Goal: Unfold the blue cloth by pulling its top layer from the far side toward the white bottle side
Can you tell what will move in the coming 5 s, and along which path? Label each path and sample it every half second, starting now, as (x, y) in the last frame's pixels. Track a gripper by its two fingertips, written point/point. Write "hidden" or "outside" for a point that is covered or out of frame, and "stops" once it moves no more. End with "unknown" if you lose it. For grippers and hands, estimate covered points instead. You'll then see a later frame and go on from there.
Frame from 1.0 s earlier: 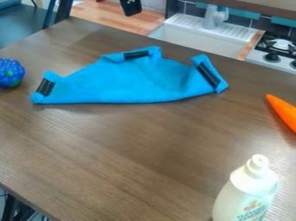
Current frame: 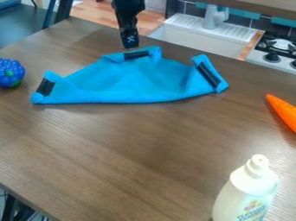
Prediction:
blue cloth: (135, 80) (135, 80) (135, 80) (135, 80) (134, 76) (136, 78) (137, 85) (137, 94) (136, 106) (136, 116) (136, 123)
black robot gripper: (131, 48)/(130, 37) (136, 60)/(134, 50) (140, 64)/(138, 53) (140, 58)/(139, 53) (136, 46)/(136, 42) (136, 69)/(137, 64) (133, 95)/(135, 90) (134, 118)/(137, 113) (141, 144)/(144, 138) (146, 164)/(151, 156) (150, 165)/(160, 149)

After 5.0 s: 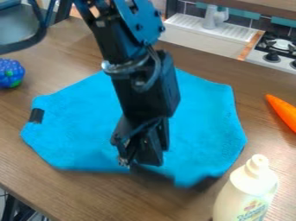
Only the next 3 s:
blue cloth: (136, 123) (136, 131) stops
black robot gripper: (150, 165)/(160, 149) (133, 85)/(140, 70) (114, 9)/(117, 5) stops

